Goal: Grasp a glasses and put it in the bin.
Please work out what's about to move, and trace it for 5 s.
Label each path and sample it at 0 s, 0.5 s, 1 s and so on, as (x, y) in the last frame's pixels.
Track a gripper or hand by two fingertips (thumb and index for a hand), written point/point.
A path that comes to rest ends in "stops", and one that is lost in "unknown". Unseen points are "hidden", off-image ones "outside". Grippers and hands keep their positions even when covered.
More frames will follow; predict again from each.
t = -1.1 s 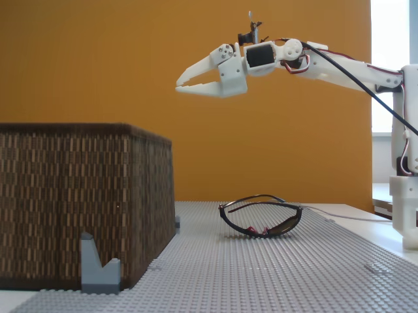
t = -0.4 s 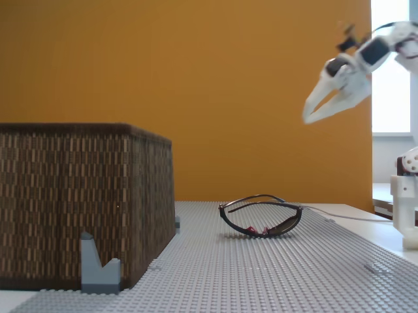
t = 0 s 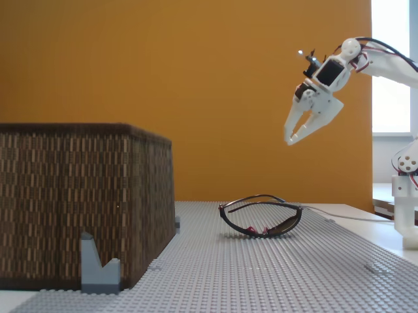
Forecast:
black sunglasses: (261, 218) (261, 218) (260, 218) (266, 207) (271, 197) (252, 159) (208, 112) (169, 111) (168, 112) (175, 110) (177, 80)
human hand with wristwatch: outside outside outside outside (23, 117)/(31, 132) (38, 119)/(46, 137) (29, 118)/(37, 136) outside outside outside outside
gripper: (285, 144)/(285, 144) (277, 179)/(268, 174) (274, 212)/(258, 201) (281, 222)/(281, 222) (273, 185)/(273, 185) (249, 146)/(249, 146) (194, 94)/(194, 94) (158, 79)/(158, 79) (141, 107)/(141, 103) (143, 77)/(143, 77) outside

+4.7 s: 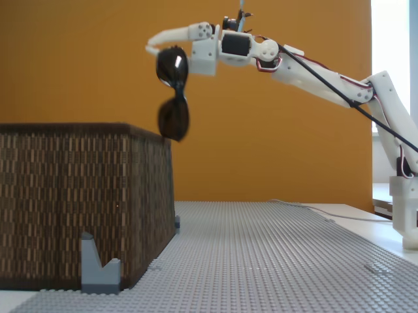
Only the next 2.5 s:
black sunglasses: (172, 93) (180, 70) (229, 138) (267, 155) (230, 132) (229, 227)
gripper: (148, 36)/(148, 36) (147, 16)/(147, 16) (204, 114)/(204, 114) (277, 131)/(277, 131) (232, 102)/(232, 102) (194, 95)/(177, 50)

